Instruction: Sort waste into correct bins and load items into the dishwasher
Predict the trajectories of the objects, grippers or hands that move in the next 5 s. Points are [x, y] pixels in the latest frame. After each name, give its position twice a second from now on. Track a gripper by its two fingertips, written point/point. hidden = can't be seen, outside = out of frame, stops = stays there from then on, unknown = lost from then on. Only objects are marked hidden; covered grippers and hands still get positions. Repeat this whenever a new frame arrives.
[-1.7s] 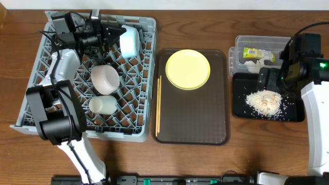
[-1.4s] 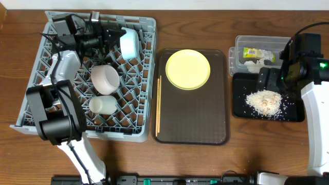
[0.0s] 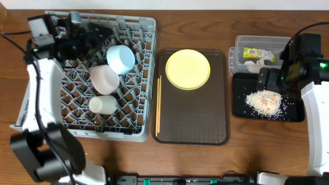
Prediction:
wooden chopstick: [160, 104] [160, 104] [160, 104] [160, 104] [160, 104] [160, 104] [162, 104] [167, 104] [170, 104] [169, 96] [157, 85]
robot's left gripper: [105, 35]/[117, 26] [145, 78]/[169, 76] [164, 96]/[188, 95] [166, 107]/[187, 107] [166, 107]/[187, 107] [167, 108]/[188, 108] [170, 108]/[187, 108] [176, 108]/[182, 108] [179, 108]/[179, 108] [177, 100]/[177, 100] [158, 83]/[159, 83]

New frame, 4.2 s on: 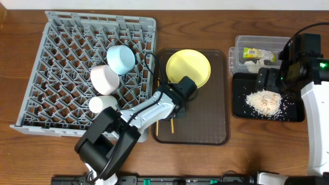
wooden chopstick: [170, 104] [169, 91] [149, 80] [140, 93] [139, 97] stops
wooden chopstick: [158, 107] [158, 107] [158, 107] [158, 107] [158, 107] [158, 107] [160, 107] [164, 106] [164, 99] [149, 83] [140, 75]
robot's left gripper: [178, 108]/[179, 108] [176, 95]/[177, 95] [151, 81]/[152, 81] [139, 82]/[153, 84] [157, 86]/[171, 88] [167, 104]/[180, 105] [165, 107]/[178, 108] [171, 108]/[172, 108] [171, 107]/[172, 107] [158, 83]/[159, 83] [142, 72]/[143, 72]

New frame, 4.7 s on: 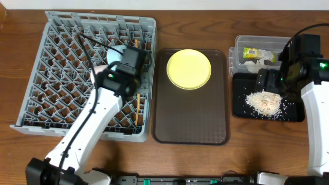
wooden chopstick: [137, 73] [143, 76] [147, 79] stops
yellow plate: [189, 69] [189, 69] [189, 69] [189, 69] [189, 69] [189, 69] [189, 70] [190, 70] [191, 69] [182, 65] [166, 59]
robot's left gripper: [142, 74]/[143, 74] [141, 72]/[146, 73] [142, 65]/[153, 66] [168, 33]/[178, 37] [205, 58]/[216, 68] [205, 77]/[216, 87] [202, 86]/[211, 94] [206, 94]/[207, 95] [215, 92]/[215, 92] [197, 54]/[198, 54] [162, 33]/[163, 33]

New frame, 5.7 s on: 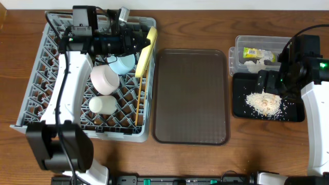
robot's left gripper: [152, 36]/[152, 36] [141, 41]/[150, 38] [119, 44]/[138, 40] [99, 82]/[124, 78] [87, 98]/[116, 96] [76, 114]/[109, 112] stops
robot's right gripper: [257, 87]/[286, 94] [257, 87]/[286, 94] [250, 66]/[276, 71] [242, 77]/[268, 79] [245, 95]/[273, 97] [250, 112]/[279, 115] [250, 113]/[278, 117] [247, 104]/[278, 102] [240, 103]/[270, 100] [236, 107]/[264, 104] [237, 107]/[264, 104]

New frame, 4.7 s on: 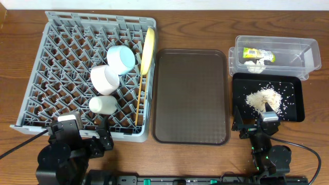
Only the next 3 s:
robot's left gripper: [76, 115]/[109, 113] [76, 115]/[109, 113] [89, 105]/[118, 104] [91, 97]/[120, 99] [95, 100]/[123, 102] stops

